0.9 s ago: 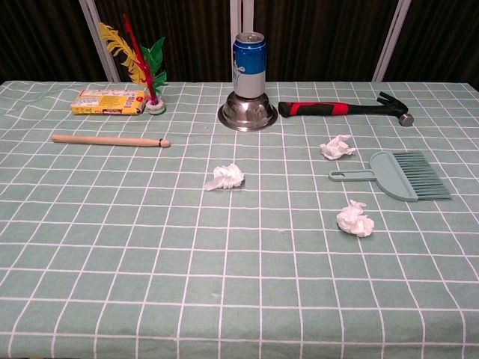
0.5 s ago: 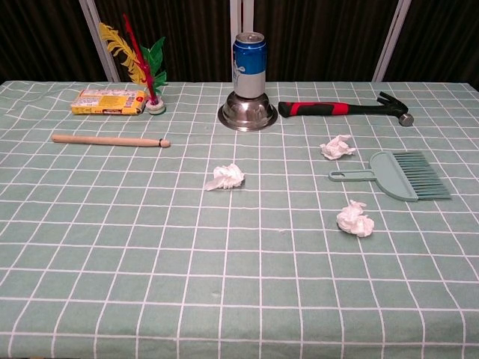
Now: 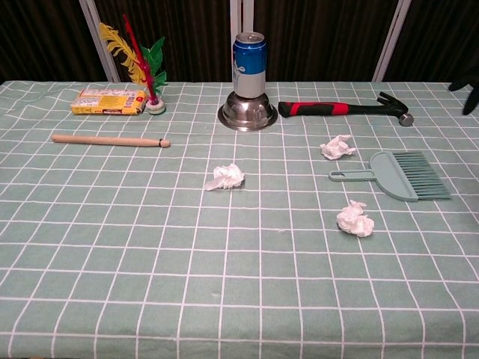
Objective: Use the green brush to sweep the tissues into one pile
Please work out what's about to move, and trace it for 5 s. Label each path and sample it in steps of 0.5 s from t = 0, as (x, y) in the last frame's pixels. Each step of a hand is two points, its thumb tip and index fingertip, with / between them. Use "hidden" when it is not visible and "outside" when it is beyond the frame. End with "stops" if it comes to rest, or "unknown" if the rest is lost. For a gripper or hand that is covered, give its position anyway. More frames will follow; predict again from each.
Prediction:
green brush: (396, 176) (396, 176) (396, 176) (397, 175) (392, 161) (367, 134) (325, 133) (275, 146) (245, 137) (292, 113) (372, 156)
crumpled white tissue: (338, 147) (338, 147) (338, 147) (338, 147) (338, 147) (338, 147) (316, 151) (268, 157) (243, 157) stops
five-fingered robot hand: (465, 113)/(450, 89) (378, 171)/(360, 145) (366, 180)/(352, 159) (359, 181)/(347, 164) (355, 156)/(346, 140) (337, 115)/(334, 103) (299, 109)/(299, 101) (249, 121)/(247, 111) (219, 111)/(219, 101) (270, 85)/(269, 71) (352, 124)/(353, 113)

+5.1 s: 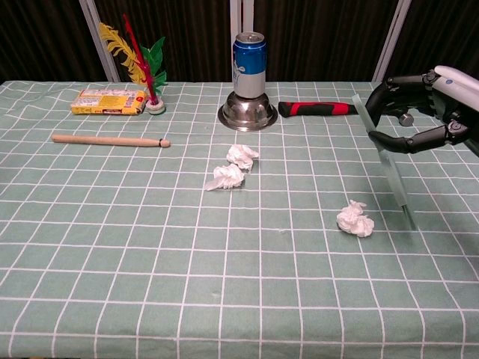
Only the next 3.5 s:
green brush: (389, 168) (335, 170) (286, 152) (256, 142) (255, 123) (330, 114) (378, 163) (378, 163)
crumpled white tissue: (356, 219) (337, 213) (291, 196) (260, 186) (247, 183) stops
crumpled white tissue: (226, 177) (226, 177) (226, 177) (225, 177) (213, 176) stops
five-fingered robot hand: (370, 135)/(370, 125) (312, 141)/(316, 130) (258, 126)/(265, 116) (224, 117)/(234, 107) (223, 97)/(232, 86) (300, 98)/(297, 79) (345, 165)/(332, 141) outside

